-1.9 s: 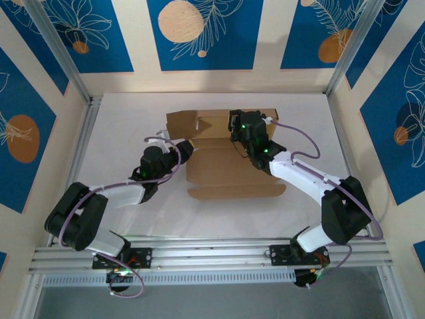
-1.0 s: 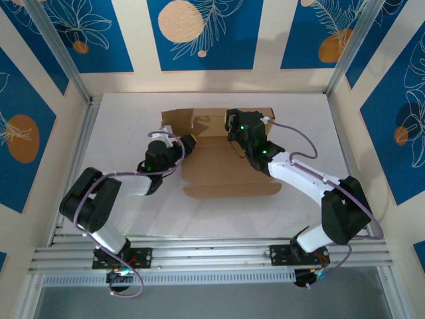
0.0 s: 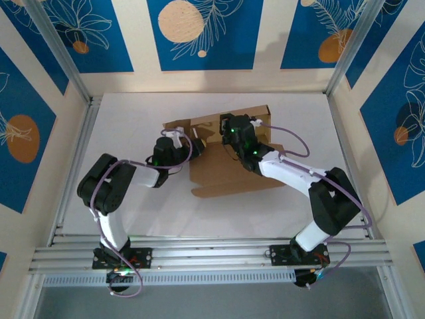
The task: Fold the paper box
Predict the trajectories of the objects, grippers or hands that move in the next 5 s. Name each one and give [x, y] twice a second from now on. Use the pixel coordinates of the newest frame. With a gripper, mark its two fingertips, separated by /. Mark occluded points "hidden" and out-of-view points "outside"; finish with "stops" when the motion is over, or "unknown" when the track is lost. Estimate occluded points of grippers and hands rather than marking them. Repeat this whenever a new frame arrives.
brown cardboard box: [229, 152] [231, 162] [232, 169] [231, 172] [233, 174] [237, 175] [239, 177] [239, 177] [237, 177] [235, 177] [233, 176]
robot's left gripper: [200, 146]/[206, 143] [200, 157]/[207, 154] [202, 161]/[210, 159] [204, 162]/[213, 162] [204, 164]/[214, 165] [192, 150]/[204, 152] [170, 140]/[182, 144] [180, 154]/[189, 160] [193, 155]/[194, 156] [187, 154]/[188, 154] [188, 147]/[191, 147]
robot's right gripper: [221, 117]/[221, 117] [223, 131]/[223, 132] [227, 136]/[227, 137] [229, 136]/[229, 137] [229, 137]/[229, 137] [228, 139]/[228, 139] [228, 139]/[228, 140] [229, 139]/[229, 140] [228, 140]/[228, 141] [221, 141]/[221, 141] [221, 140]/[221, 140]

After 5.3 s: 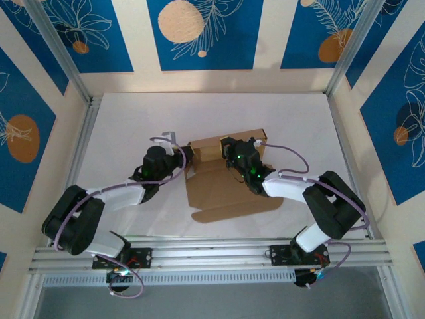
brown cardboard box: [232, 175] [228, 177] [230, 176] [230, 175] [229, 174] [228, 173] [228, 174] [229, 176] [233, 174] [240, 171] [241, 171]
robot's left gripper: [187, 147]/[192, 146] [183, 143]/[189, 143] [187, 145]/[191, 144] [180, 160]/[185, 160] [156, 164]/[162, 163] [155, 175]/[168, 175] [171, 161]/[171, 161] [171, 157]/[171, 157] [176, 164]/[188, 165] [148, 156]/[163, 157] [164, 170]/[177, 171]

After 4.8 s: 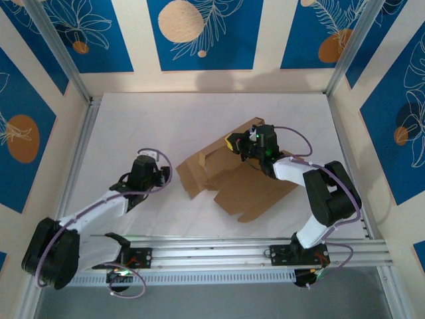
brown cardboard box: [240, 170] [244, 173] [244, 175] [241, 177] [241, 176] [241, 175] [241, 173] [235, 172] [230, 171] [225, 170] [221, 176]
robot's left gripper: [153, 169]/[167, 169] [181, 173]/[193, 176] [197, 173]/[210, 180] [199, 166]/[211, 173] [197, 162]/[206, 167] [198, 159]/[206, 165] [199, 155]/[207, 161] [193, 146]/[200, 152] [185, 141]/[192, 145] [191, 137]/[196, 141] [192, 134]/[196, 138]
robot's right gripper: [226, 139]/[226, 139] [225, 139]/[225, 139] [220, 142]/[220, 142] [220, 142]/[220, 143] [216, 145]/[219, 156] [239, 121]/[253, 131] [260, 120]/[279, 128] [247, 129]/[259, 138] [240, 133]/[251, 141] [236, 128]/[259, 131] [236, 144]/[258, 149]

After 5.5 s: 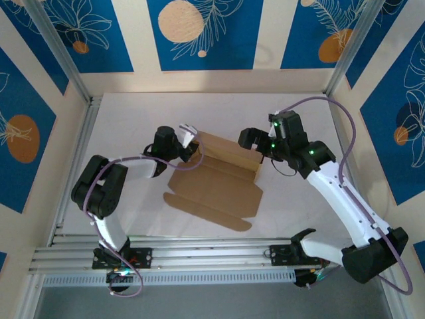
brown cardboard box: [216, 181] [214, 185] [205, 184] [199, 185] [197, 189] [197, 191] [200, 190] [193, 190] [199, 187] [207, 191] [208, 192]
robot's left gripper: [196, 140]/[198, 142] [198, 142]/[200, 144] [195, 139]/[196, 140] [191, 138]/[193, 139] [190, 139]/[195, 141] [194, 143]/[201, 145] [186, 144]/[195, 148] [197, 141]/[203, 144] [200, 143]/[202, 144] [202, 146]/[204, 147] [202, 147]/[204, 148]
robot's right gripper: [242, 139]/[265, 146] [220, 136]/[239, 141] [205, 141]/[218, 151] [200, 141]/[212, 152] [198, 144]/[212, 154] [200, 152]/[212, 157] [206, 148]/[215, 153] [205, 149]/[213, 155] [205, 144]/[212, 150] [209, 137]/[220, 146] [208, 148]/[214, 153]

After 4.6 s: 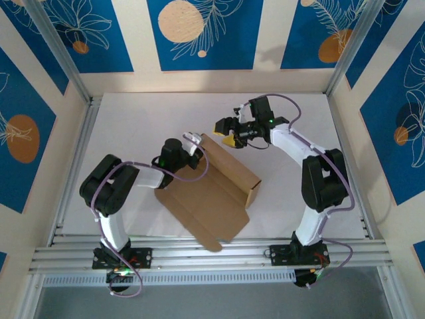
brown cardboard box: [209, 192] [208, 192] [204, 194] [197, 194] [200, 190] [204, 186] [203, 183] [184, 176] [185, 176] [189, 173] [199, 167]
robot's left gripper: [203, 147]/[204, 148] [202, 146]/[203, 147] [198, 147]/[202, 149] [195, 149]/[202, 154] [201, 146]/[204, 148] [201, 145]/[202, 145] [194, 141]/[200, 143] [179, 148]/[199, 154] [164, 140]/[185, 139] [150, 118]/[174, 117] [158, 106]/[180, 107]
robot's right gripper: [212, 133]/[222, 141] [207, 147]/[212, 152] [206, 147]/[210, 151] [207, 150]/[211, 155] [208, 147]/[212, 152] [208, 141]/[212, 148] [207, 139]/[216, 150] [212, 118]/[225, 127] [206, 147]/[217, 149] [228, 153]/[235, 156] [233, 166]/[246, 171]

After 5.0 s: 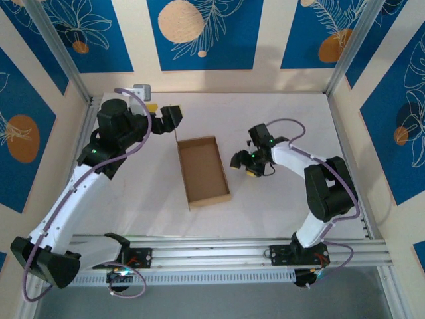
brown cardboard box: [199, 167] [193, 163] [187, 160] [183, 156] [191, 152] [193, 151] [194, 151] [194, 148] [194, 143] [200, 144] [212, 142]
robot's left gripper: [158, 106]/[180, 107] [139, 131]/[162, 131] [131, 142]/[155, 138] [126, 144]/[151, 140] [119, 145]/[145, 139] [117, 149]/[143, 142] [115, 150]/[141, 142] [116, 150]/[142, 142] [116, 150]/[142, 142] [124, 151]/[150, 145] [140, 150]/[165, 152]
robot's right gripper: [233, 167]/[246, 172] [203, 140]/[214, 128] [198, 145]/[205, 134] [214, 148]/[217, 145] [229, 165]/[236, 163] [231, 152]/[241, 152] [225, 156]/[233, 155] [230, 155]/[232, 155] [233, 152]/[235, 152] [236, 165]/[249, 163] [229, 173]/[247, 174]

